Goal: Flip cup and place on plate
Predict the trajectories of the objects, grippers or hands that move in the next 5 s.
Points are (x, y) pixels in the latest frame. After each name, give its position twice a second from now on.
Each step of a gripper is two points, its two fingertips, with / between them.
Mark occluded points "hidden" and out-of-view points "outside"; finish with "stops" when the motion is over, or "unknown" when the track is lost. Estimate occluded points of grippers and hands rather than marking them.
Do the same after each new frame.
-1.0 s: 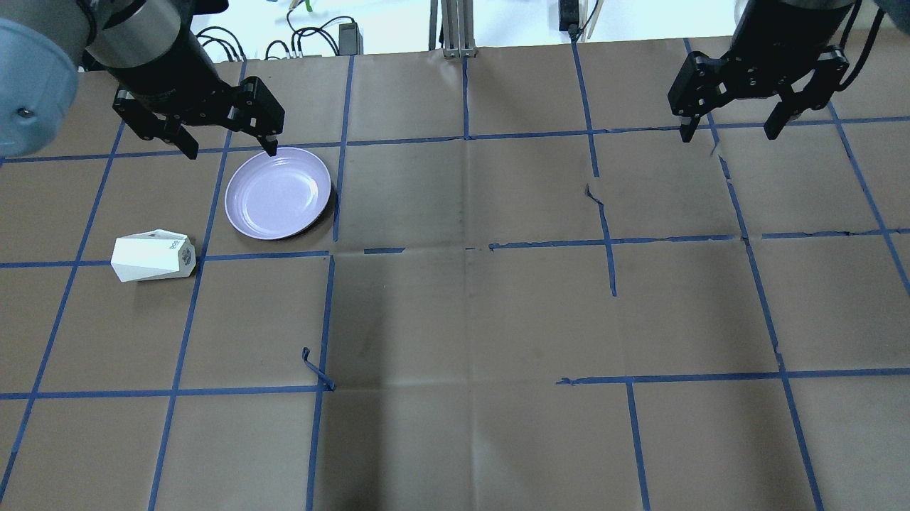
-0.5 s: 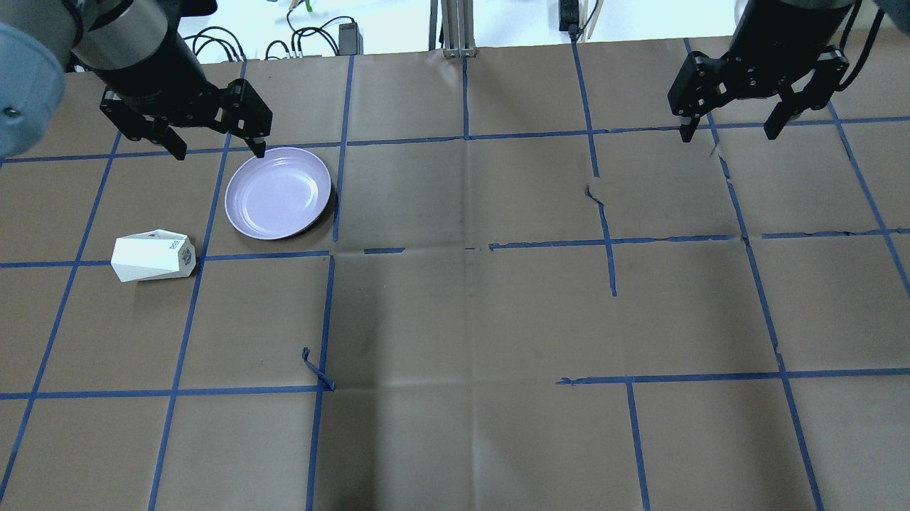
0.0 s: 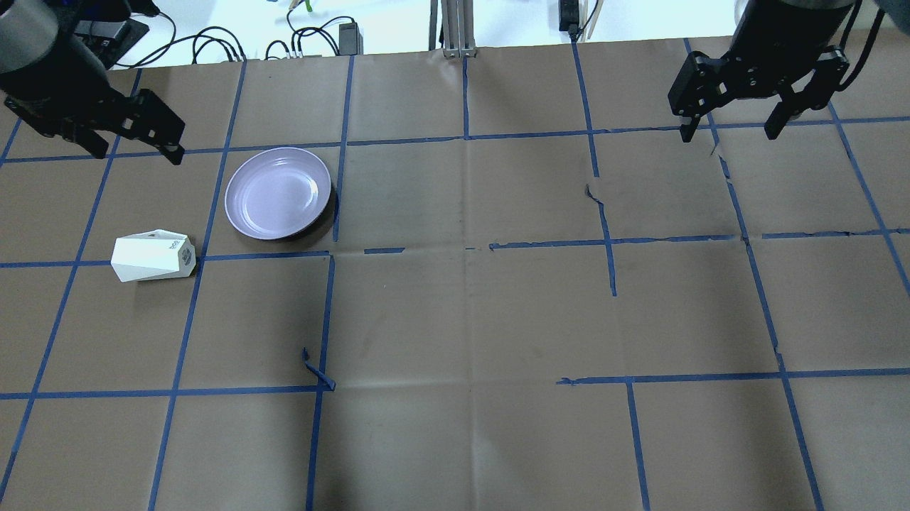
white faceted cup: (154, 255) (154, 255) (154, 255) (154, 255) (154, 255) (154, 255) (154, 255) (154, 255) (152, 253) (144, 231) (163, 196)
robot's left gripper: (85, 154)/(156, 160) (7, 167)/(74, 175) outside/(9, 199) outside/(21, 214) (31, 226)/(59, 217) (74, 237)/(93, 223) (106, 256)/(115, 239) (130, 254)/(134, 238) (141, 242)/(141, 239) (137, 207)/(137, 206) (173, 164)/(174, 164)

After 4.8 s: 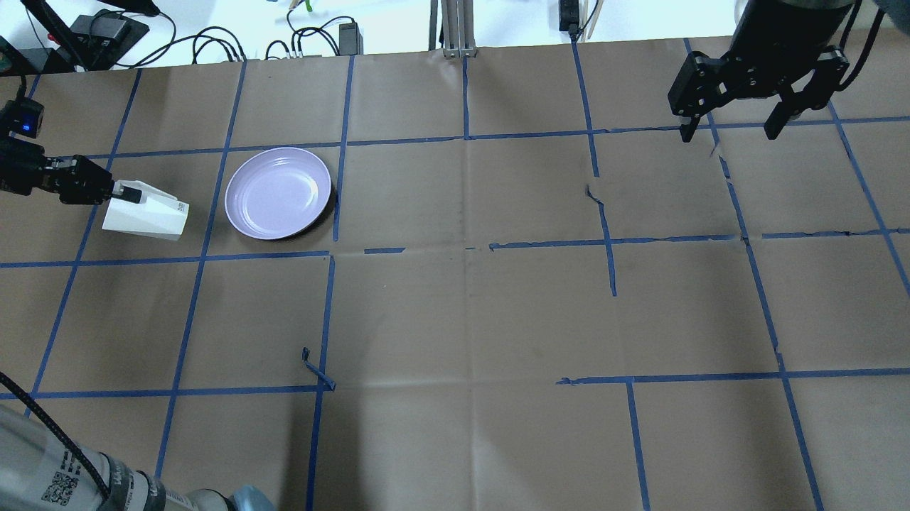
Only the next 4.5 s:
white faceted cup: (145, 212) (205, 161) (230, 165) (253, 171) (265, 180) (273, 188) stops
robot's left gripper: (158, 175)/(159, 175) (214, 147)/(216, 147) (258, 150)/(260, 150) (275, 170)/(277, 171) (284, 183)/(286, 184) (275, 179)/(292, 187) (246, 151)/(294, 165) (234, 134)/(295, 140) (219, 159)/(288, 160) (228, 168)/(300, 169)

